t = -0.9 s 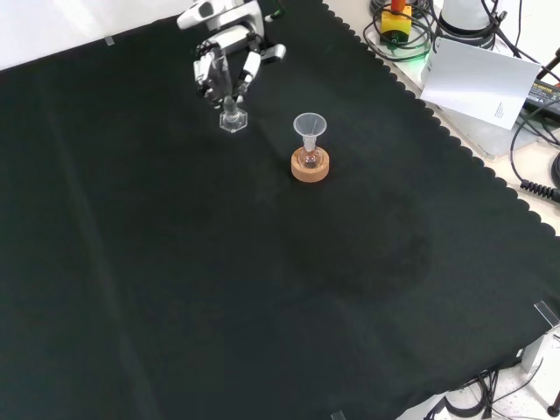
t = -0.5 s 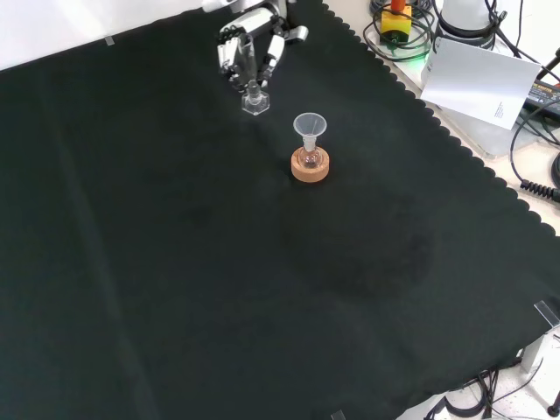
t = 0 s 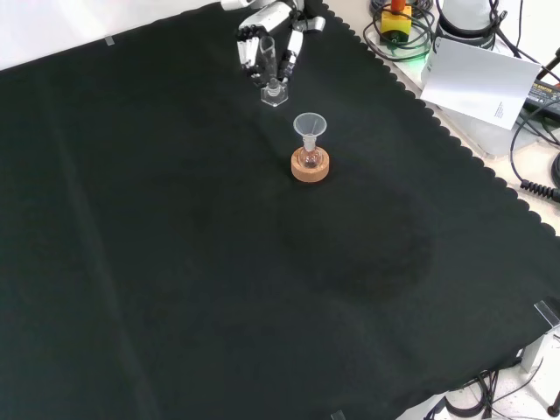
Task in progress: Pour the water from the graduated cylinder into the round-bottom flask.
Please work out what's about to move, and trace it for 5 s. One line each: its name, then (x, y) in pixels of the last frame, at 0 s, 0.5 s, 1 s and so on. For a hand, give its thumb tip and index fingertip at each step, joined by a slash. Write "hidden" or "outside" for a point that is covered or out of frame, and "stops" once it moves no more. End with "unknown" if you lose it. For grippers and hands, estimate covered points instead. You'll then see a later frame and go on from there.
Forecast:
clear graduated cylinder: (271, 72) (289, 78) (299, 82) (304, 85) (301, 84) (302, 82) (306, 85) stops
white five-fingered robot hand: (281, 77)/(263, 80) (299, 81)/(281, 83) (311, 86)/(291, 92) (317, 89)/(297, 99) (315, 88)/(296, 100) (315, 85)/(296, 97) (318, 85)/(300, 99) (320, 86)/(302, 101) (320, 85)/(301, 100) stops

